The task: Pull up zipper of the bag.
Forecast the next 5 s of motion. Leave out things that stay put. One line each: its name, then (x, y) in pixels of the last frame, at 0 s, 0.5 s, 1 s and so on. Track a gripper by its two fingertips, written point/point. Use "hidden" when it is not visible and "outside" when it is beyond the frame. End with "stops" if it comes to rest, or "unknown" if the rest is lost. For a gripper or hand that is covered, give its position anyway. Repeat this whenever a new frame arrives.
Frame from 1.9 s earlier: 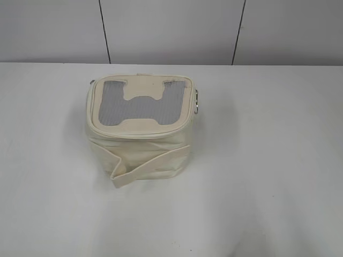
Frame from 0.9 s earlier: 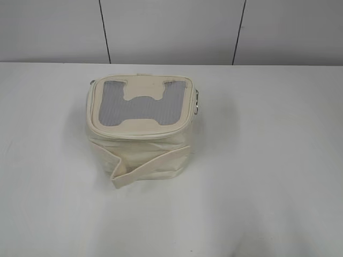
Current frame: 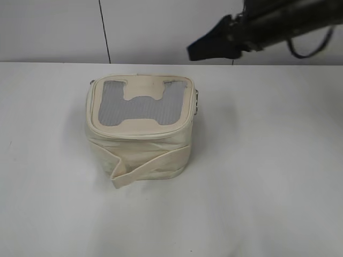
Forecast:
metal ring zipper pull: (92, 86) (92, 86) (88, 89) (88, 89) (89, 89) (88, 89) (86, 89) (81, 84) (81, 115) (84, 121) (85, 120)
robot's left gripper: outside outside outside (33, 48)/(38, 47) (71, 87)/(79, 97) (87, 88)/(96, 104) (98, 93)/(101, 99) (84, 92)/(84, 92) (76, 120)/(76, 120) (63, 100)/(72, 108) (84, 90)/(93, 102)
robot's right gripper: (184, 53)/(196, 49) (117, 70)/(126, 64) (117, 85)/(118, 84) (117, 85)/(118, 84) (117, 85)/(118, 84) (117, 85)/(119, 84) (117, 85)/(119, 84) (118, 84)/(119, 84) (120, 81)/(122, 81) (120, 82)/(122, 82) (121, 84)/(122, 84)

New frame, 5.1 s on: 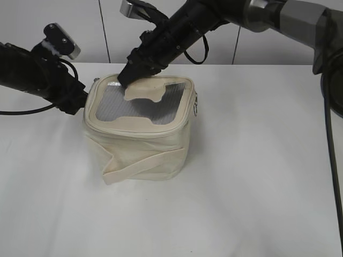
metal ring zipper pull: (85, 120) (88, 114) (93, 94) (89, 93) (79, 99) (77, 117) (77, 129) (74, 131) (75, 127) (76, 124) (77, 121)
metal ring zipper pull: (196, 105) (198, 106) (202, 107) (200, 106) (193, 102) (193, 103) (193, 103) (192, 104) (192, 106) stops
robot's left gripper: (87, 90)/(96, 103) (95, 82)/(105, 98) (109, 88)/(114, 99) (100, 101)/(100, 102) (84, 110)/(84, 110) (79, 133)/(79, 133) (79, 153)/(79, 153) (86, 200)/(86, 200) (43, 139)/(57, 150) (44, 106)/(58, 121) (64, 121)/(77, 137)

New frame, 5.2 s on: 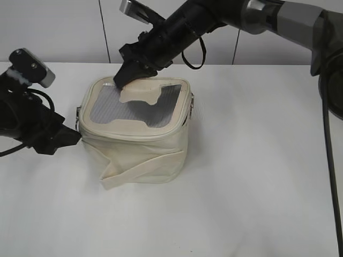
metal ring zipper pull: (78, 120) (78, 114) (76, 112) (77, 109) (78, 107) (77, 105) (73, 112) (69, 127) (102, 143) (130, 156) (132, 155)
robot's left gripper: (64, 122)/(78, 138) (67, 117)/(80, 130) (60, 111)/(73, 125) (67, 111)/(80, 122) (73, 108)/(84, 118) (81, 117)/(82, 117) (67, 122)/(67, 123) (63, 138)/(64, 138) (106, 172)/(106, 172) (118, 171)/(125, 180) (72, 97)/(84, 105)
robot's right gripper: (117, 82)/(119, 82) (119, 81)/(120, 81) (119, 80)/(120, 80) (119, 81)/(121, 81) (119, 81)/(121, 81) (119, 81)/(121, 81) (119, 81)/(121, 81) (117, 82)/(119, 82) (117, 83)/(119, 83) (121, 81)/(131, 82) (179, 56)/(189, 58)

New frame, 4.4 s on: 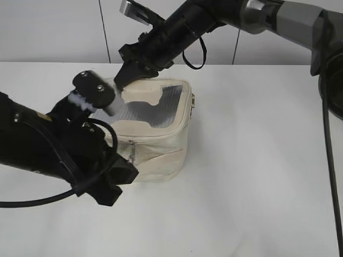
metal ring zipper pull: (130, 156) (131, 155) (133, 155) (133, 154) (134, 153) (135, 152) stops
robot's left gripper: (132, 172)/(135, 176) (67, 113)/(79, 122) (132, 56)/(142, 64) (158, 68)/(164, 76) (158, 83)/(161, 86) stops
robot's right gripper: (118, 84)/(122, 84) (167, 57)/(177, 58) (210, 99)/(221, 100) (203, 111)/(220, 112) (200, 117)/(216, 116) (195, 113)/(209, 112) (191, 116)/(204, 115) (183, 123)/(197, 118) (187, 116)/(201, 111) (185, 114)/(199, 109) (185, 109)/(197, 105)

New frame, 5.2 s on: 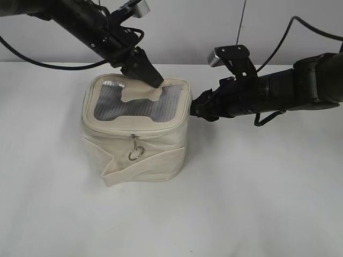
metal ring zipper pull: (136, 150) (137, 151) (139, 149) (140, 148) (133, 148) (131, 148) stops
metal ring zipper pull: (192, 107) (193, 110) (192, 129) (159, 145) (143, 150) stops
robot's left gripper: (160, 84)/(160, 84) (160, 84)/(160, 84) (161, 83)/(162, 84) (160, 82)/(161, 82) (160, 80)/(161, 80) (145, 42)/(152, 42) (3, 64)/(16, 68) outside stops
robot's right gripper: (185, 109)/(196, 105) (189, 114)/(190, 114) (197, 142)/(197, 142) (153, 171)/(154, 171) (112, 166)/(114, 165) (189, 179)/(210, 179) (327, 238)/outside outside stops

